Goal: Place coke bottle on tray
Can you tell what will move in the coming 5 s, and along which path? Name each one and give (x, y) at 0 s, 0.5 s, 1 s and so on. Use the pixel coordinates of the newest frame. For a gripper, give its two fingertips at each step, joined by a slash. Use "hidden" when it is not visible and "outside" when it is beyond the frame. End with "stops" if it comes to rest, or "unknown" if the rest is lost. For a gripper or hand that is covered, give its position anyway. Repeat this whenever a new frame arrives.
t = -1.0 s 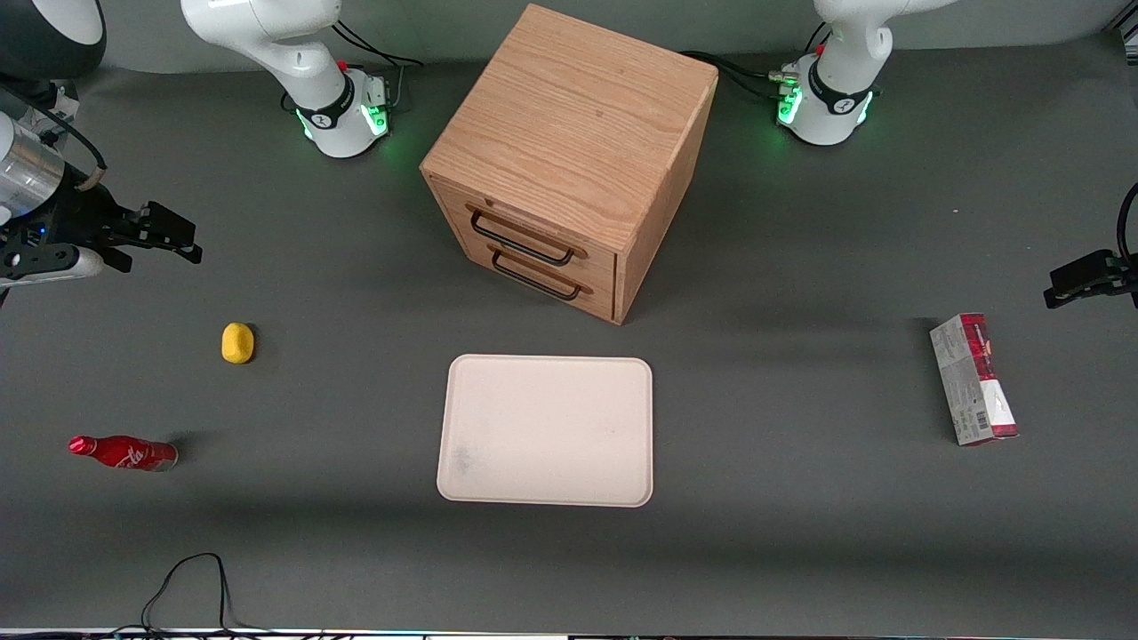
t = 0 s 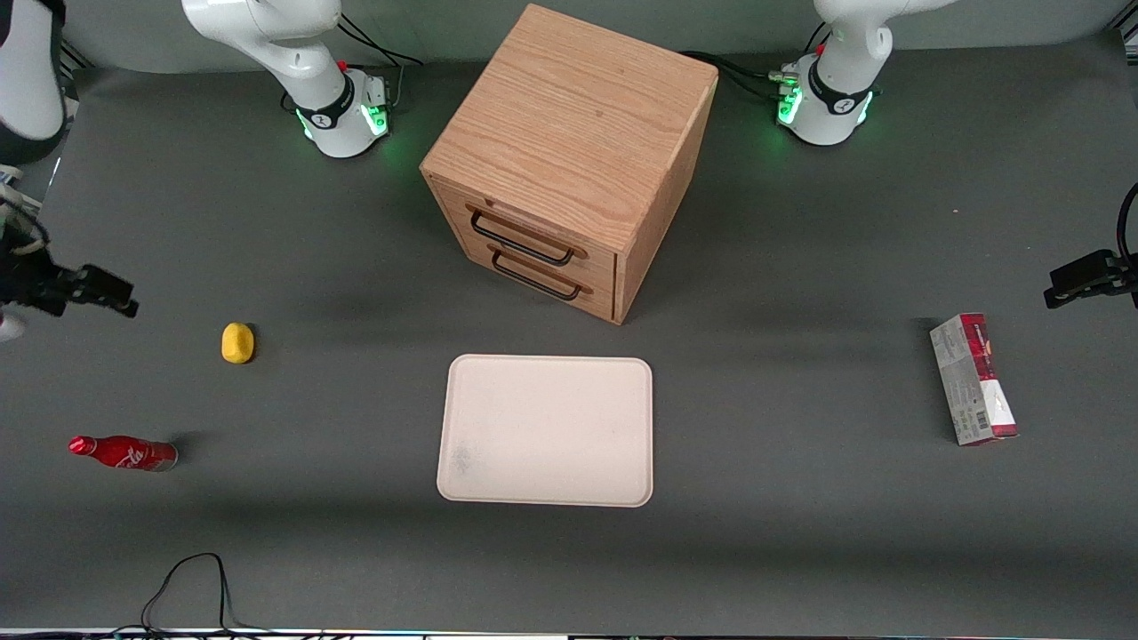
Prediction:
red coke bottle: (130, 453) (130, 453) (130, 453) (130, 453) (130, 453) (130, 453) (130, 453) (130, 441) (217, 441) (315, 442) (413, 444)
gripper: (68, 311)/(134, 312) (16, 393)/(82, 390) (34, 435)/(96, 430) (54, 446)/(113, 442) (67, 454)/(123, 450) (91, 457)/(111, 455) (91, 459)/(111, 456) (87, 451)/(107, 449) (105, 401)/(129, 402) (265, 388)/(287, 391) (383, 442)/(403, 444)

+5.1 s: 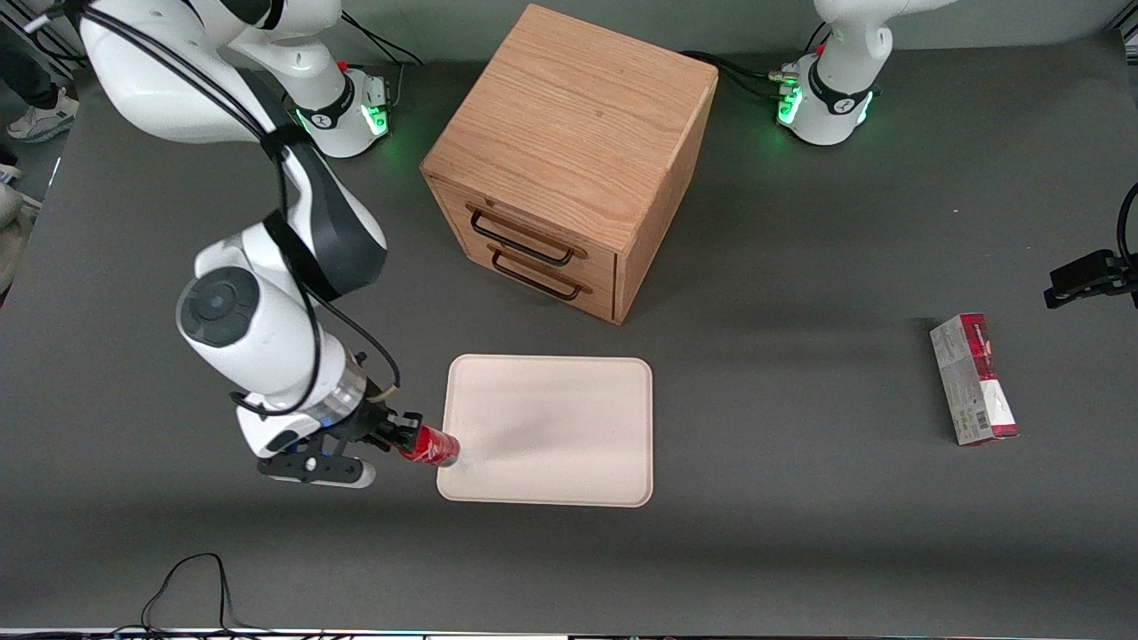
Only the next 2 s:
red coke bottle: (425, 444) (443, 451) (461, 458) stops
gripper: (391, 446)/(410, 448) (411, 464)/(430, 465) (432, 461)/(450, 461) (429, 460)/(463, 463) (404, 461)/(459, 465)

